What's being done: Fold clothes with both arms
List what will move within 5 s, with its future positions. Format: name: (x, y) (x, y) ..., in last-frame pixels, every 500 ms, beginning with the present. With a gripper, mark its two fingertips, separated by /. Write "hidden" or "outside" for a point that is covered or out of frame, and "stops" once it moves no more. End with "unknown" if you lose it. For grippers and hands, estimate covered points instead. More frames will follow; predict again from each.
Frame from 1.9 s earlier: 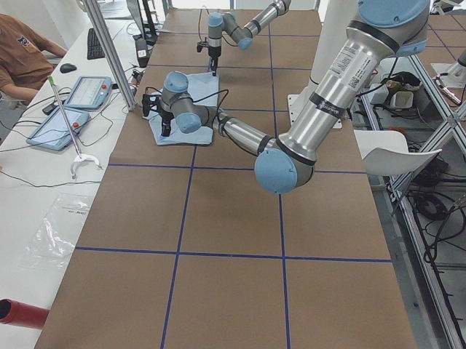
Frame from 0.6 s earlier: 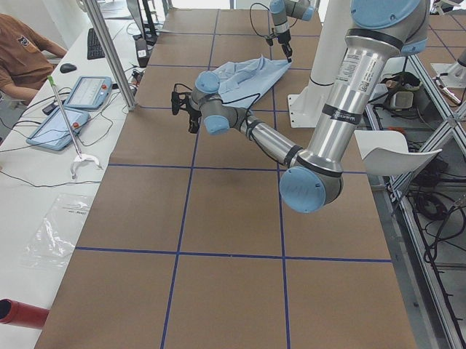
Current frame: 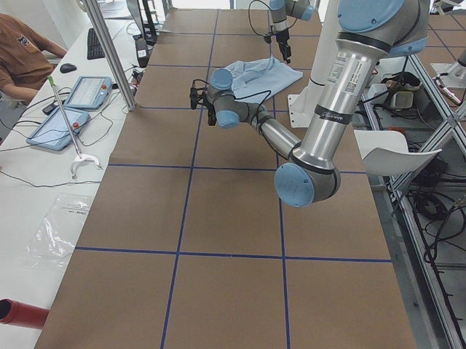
light blue shirt: (251, 83) (251, 83) (251, 83) (251, 84) (250, 83) (249, 83) (241, 89) (232, 95) (223, 99) (215, 103) (212, 104)
robot's left gripper: (207, 124)/(207, 106) (239, 113)/(235, 97) (241, 114)/(237, 102) (240, 117)/(236, 105) (239, 115)/(236, 107) (235, 107)/(235, 107) (216, 110)/(216, 110) (186, 115)/(186, 115) (167, 114)/(167, 114) (164, 114)/(164, 112) (164, 120)/(164, 108)
robot's right gripper: (292, 64)/(289, 62) (264, 52)/(262, 48) (256, 46)/(255, 43) (255, 46)/(254, 42) (255, 45)/(254, 42) (254, 44)/(254, 41) (252, 43)/(252, 40) (250, 42)/(249, 39) (248, 43)/(248, 40) (244, 46)/(244, 43) (238, 53)/(238, 49)

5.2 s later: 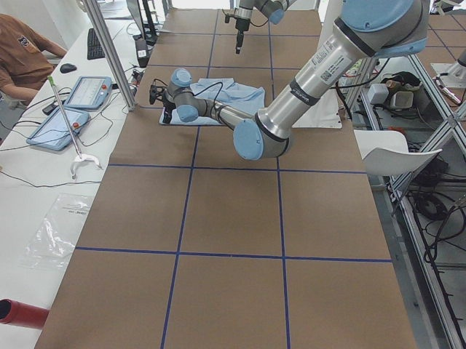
robot's left gripper: (171, 125)/(172, 109) (191, 125)/(192, 108) (197, 129)/(198, 112) (198, 129)/(199, 112) (199, 128)/(200, 112) (199, 126)/(200, 110) (202, 123)/(203, 106) stops
robot's right gripper: (237, 61)/(237, 56) (244, 83)/(241, 73) (251, 96)/(246, 86) (253, 99)/(248, 88) (252, 99)/(247, 88) (243, 91)/(238, 80) (244, 70)/(240, 59) (234, 71)/(230, 61) (219, 88)/(215, 77) (217, 96)/(212, 85) (219, 96)/(214, 84)

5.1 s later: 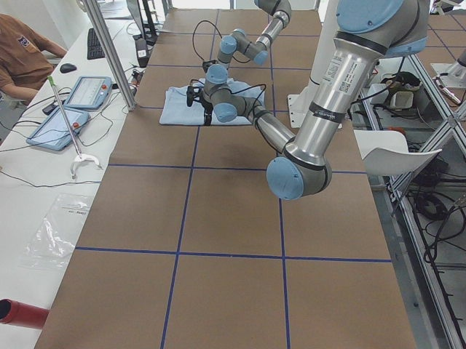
robot's left gripper: (205, 124)/(206, 108) (207, 122)/(208, 106) (211, 118)/(211, 102) (240, 114)/(236, 99) (263, 121)/(259, 109) (265, 124)/(261, 114) (264, 123)/(261, 116) (262, 120)/(261, 119) (259, 116)/(259, 116) stops
robot's right gripper: (219, 94)/(214, 83) (215, 79)/(210, 68) (218, 71)/(212, 61) (231, 63)/(227, 55) (239, 63)/(237, 56) (242, 64)/(239, 58) (242, 65)/(240, 58) (242, 65)/(240, 58) (244, 68)/(243, 61) (255, 81)/(258, 74) (259, 88)/(265, 81)

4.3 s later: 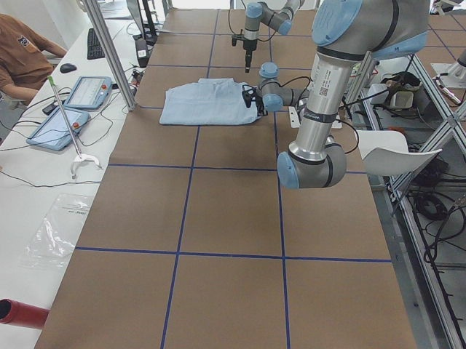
robot's left gripper: (259, 115)/(259, 115) (258, 115)/(258, 115) (258, 115)/(258, 115) (258, 115)/(258, 115) (258, 114)/(258, 114) (258, 114)/(257, 114) (258, 114)/(257, 114) (258, 114)/(257, 114) (257, 114)/(257, 114) (258, 111)/(258, 111) (268, 102)/(268, 101)
robot's right gripper: (249, 75)/(250, 68) (259, 86)/(264, 79) (258, 91)/(265, 83) (256, 93)/(263, 85) (255, 94)/(262, 87) (256, 95)/(263, 87) (257, 95)/(264, 88) (257, 95)/(263, 89) (259, 91)/(259, 91) (258, 86)/(258, 86) (265, 81)/(265, 81)

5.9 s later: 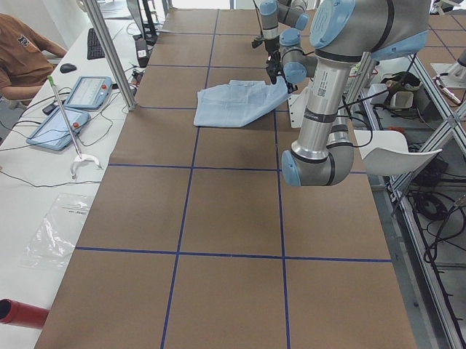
light blue shirt: (237, 103) (233, 104) (229, 106) (227, 105) stops
robot's left gripper: (286, 92)/(286, 92) (259, 93)/(259, 92) (235, 99)/(235, 98) (220, 99)/(220, 99) (211, 103)/(211, 103) (206, 113)/(206, 113) (204, 116)/(204, 116) (202, 118)/(201, 113) (190, 127)/(187, 112) (177, 148)/(178, 131) (170, 191)/(179, 172)
robot's right gripper: (272, 74)/(272, 73) (248, 71)/(248, 71) (230, 74)/(231, 74) (217, 78)/(217, 78) (209, 81)/(209, 81) (205, 85)/(205, 85) (204, 88)/(204, 88) (202, 90)/(206, 86) (199, 84)/(205, 78) (194, 59)/(197, 52) (202, 34)/(202, 27)

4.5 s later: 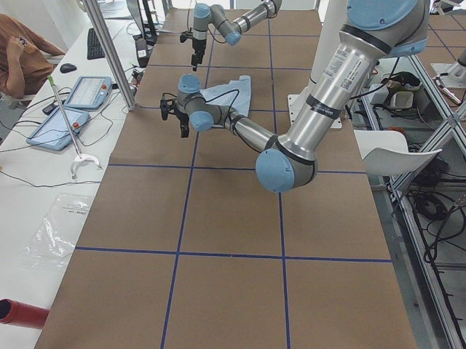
robot's left gripper: (175, 150)/(177, 133) (171, 196)/(180, 177) (181, 231)/(192, 210) (185, 237)/(195, 215) (197, 240)/(205, 218) (202, 257)/(212, 232) (202, 256)/(212, 232) (202, 256)/(212, 232) (205, 256)/(208, 230) stops
robot's right gripper: (194, 57)/(197, 49) (203, 32)/(203, 26) (218, 21)/(216, 16) (223, 16)/(222, 11) (225, 9)/(226, 4) (230, 4)/outside (234, 5)/outside stops

